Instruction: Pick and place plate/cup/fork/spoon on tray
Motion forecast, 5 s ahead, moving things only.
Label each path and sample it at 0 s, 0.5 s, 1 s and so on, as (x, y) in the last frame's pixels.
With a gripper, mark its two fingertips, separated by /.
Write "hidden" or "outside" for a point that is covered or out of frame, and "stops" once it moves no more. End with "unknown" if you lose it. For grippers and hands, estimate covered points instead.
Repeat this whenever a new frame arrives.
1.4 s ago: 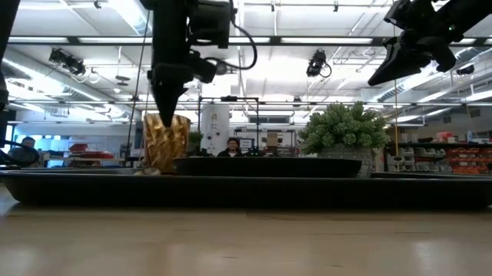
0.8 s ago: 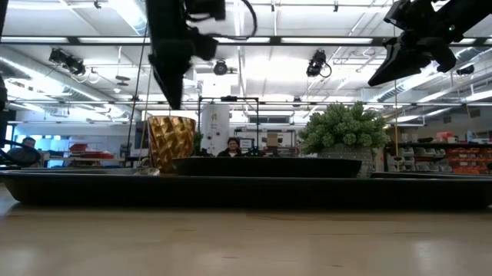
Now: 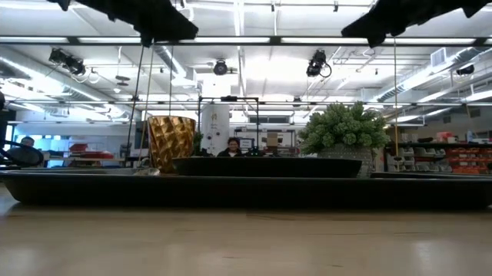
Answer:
robot's left gripper: (196, 37)/(199, 31) (154, 5)/(154, 4) (158, 7)/(158, 7) (150, 50)/(150, 50) (137, 63)/(137, 63) stops
robot's right gripper: (343, 32)/(343, 33) outside outside (402, 6)/(402, 6) (393, 31)/(393, 32) (394, 34)/(393, 35) (413, 34)/(412, 36) stops

